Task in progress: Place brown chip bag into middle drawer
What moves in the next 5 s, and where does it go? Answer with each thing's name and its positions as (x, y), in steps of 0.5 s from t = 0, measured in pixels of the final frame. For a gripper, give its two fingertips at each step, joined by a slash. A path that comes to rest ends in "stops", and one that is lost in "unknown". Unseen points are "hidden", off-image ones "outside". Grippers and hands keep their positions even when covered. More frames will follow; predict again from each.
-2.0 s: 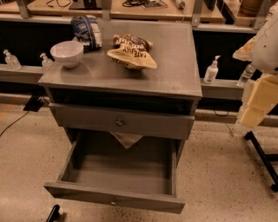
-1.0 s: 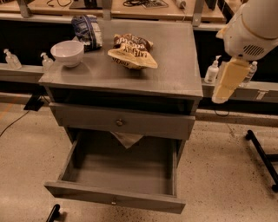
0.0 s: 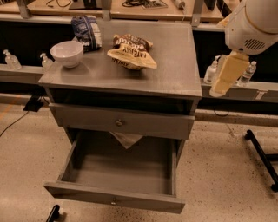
robot gripper: (215, 95)/(217, 24) (190, 69)/(195, 4) (157, 59)/(162, 0) (133, 58)/(138, 0) (133, 62)/(137, 1) (130, 79)/(128, 21) (129, 91)/(122, 39) (129, 91)/(121, 38) (129, 91)/(121, 38) (125, 78)/(120, 22) (119, 72)/(113, 13)

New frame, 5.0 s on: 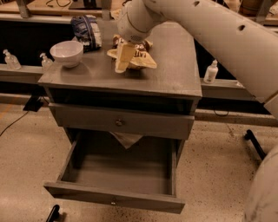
brown chip bag: (132, 52) (132, 52) (132, 52) (132, 52) (132, 52) (125, 51) (116, 49) (124, 46) (126, 49) (125, 56) (125, 74)
robot gripper: (119, 72)/(113, 13) (119, 74)/(114, 19) (121, 78)/(116, 26) (122, 75)/(120, 30) (124, 71)/(122, 40) (117, 62)/(116, 45) (106, 49)/(109, 39) (118, 41)/(119, 32) (125, 41)/(125, 31) (127, 47)/(126, 37) (130, 64)/(129, 54)

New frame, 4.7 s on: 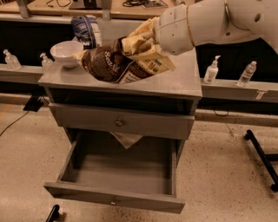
brown chip bag: (123, 60) (126, 81) (128, 101) (128, 119) (128, 137) (124, 149) (127, 151) (130, 155) (129, 160) (128, 165) (126, 171)
robot gripper: (125, 51)/(124, 41) (132, 71)/(131, 61) (139, 90)/(137, 81) (140, 111)/(139, 103) (142, 132)/(141, 124) (136, 144)/(135, 137) (138, 148)/(138, 141) (140, 153)/(141, 147) (137, 159)/(138, 152) (137, 165)/(137, 148) (138, 172)/(136, 144)

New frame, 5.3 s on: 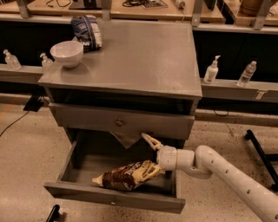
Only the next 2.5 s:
brown chip bag: (128, 176) (130, 178) (132, 178) (134, 179) (139, 178) (142, 177)
robot gripper: (142, 178)/(142, 134) (146, 183)/(147, 135) (147, 185)/(148, 145) (148, 190)/(150, 154) (158, 202)/(160, 155) (167, 211)/(169, 155)

